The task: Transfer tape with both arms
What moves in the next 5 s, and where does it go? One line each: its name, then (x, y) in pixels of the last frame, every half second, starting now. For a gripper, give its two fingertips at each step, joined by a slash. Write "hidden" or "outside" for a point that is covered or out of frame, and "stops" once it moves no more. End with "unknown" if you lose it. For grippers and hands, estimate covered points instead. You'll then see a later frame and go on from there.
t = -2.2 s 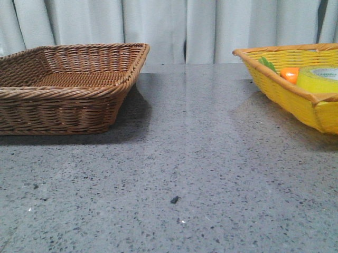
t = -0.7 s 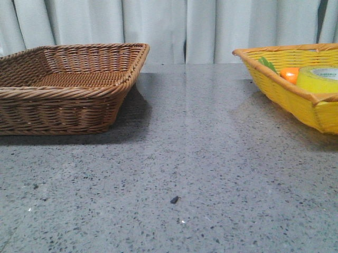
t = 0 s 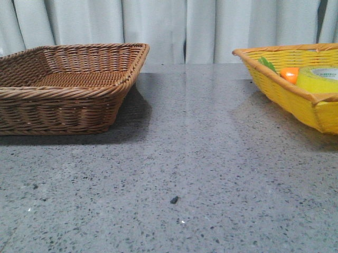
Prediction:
yellow tape roll: (334, 92) (334, 92) (334, 92) (334, 92) (334, 92) (334, 92) (334, 92) (337, 94) (308, 50) (278, 5) (211, 108)
robot's right gripper: outside outside outside outside outside outside (315, 102)/outside (325, 111)/(337, 109) (331, 86)/outside (245, 26)/(252, 26) (186, 120)/(197, 117)

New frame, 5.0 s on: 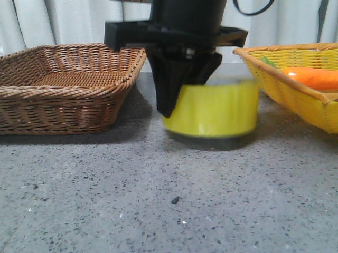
yellow tape roll: (211, 108) (206, 116) (206, 116) (206, 116) (206, 116) (206, 116) (201, 115) (185, 46) (127, 30) (71, 67) (76, 76)
robot's left gripper: outside outside outside outside (219, 47)/(260, 48) (230, 113)/(266, 127) (237, 129)/(255, 137) (239, 71)/(252, 74) (129, 24)/(140, 27) (118, 91)/(127, 94) (114, 76)/(129, 82)
robot's right gripper: (186, 120)/(197, 117) (184, 90)/(201, 87) outside outside stops

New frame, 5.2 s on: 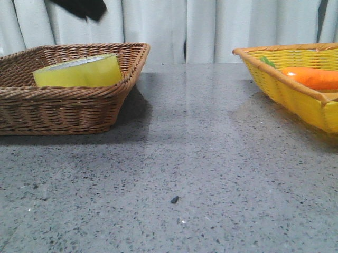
robot's left gripper: (107, 32)/(117, 34) outside outside outside outside outside stops

